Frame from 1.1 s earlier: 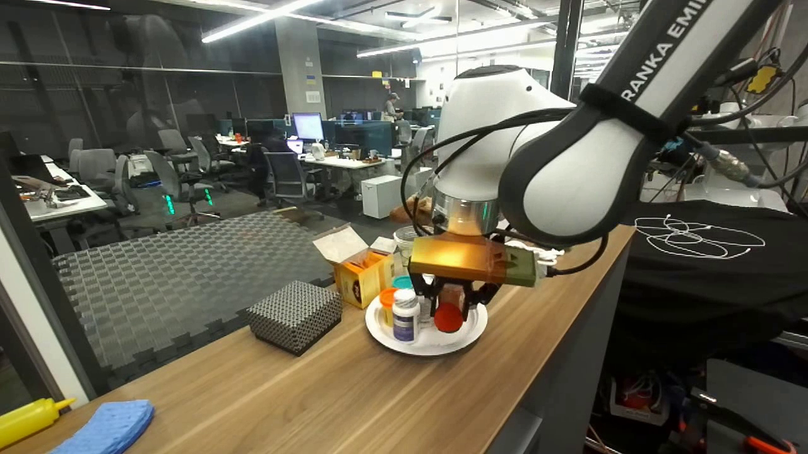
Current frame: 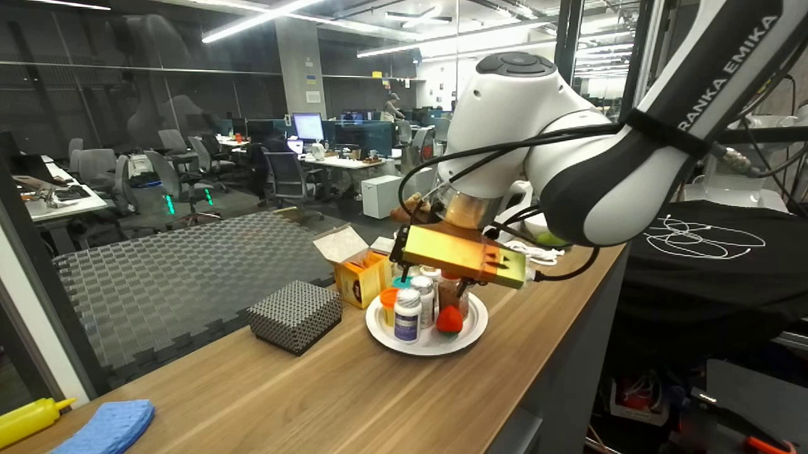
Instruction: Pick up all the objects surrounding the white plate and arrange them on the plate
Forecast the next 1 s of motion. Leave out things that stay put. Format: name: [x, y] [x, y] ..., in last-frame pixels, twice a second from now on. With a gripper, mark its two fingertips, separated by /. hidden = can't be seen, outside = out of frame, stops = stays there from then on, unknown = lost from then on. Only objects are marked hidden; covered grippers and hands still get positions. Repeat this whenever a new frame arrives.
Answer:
gripper: [455, 293]/[404, 280] [487, 262]/[432, 250] [533, 263]/[465, 266]

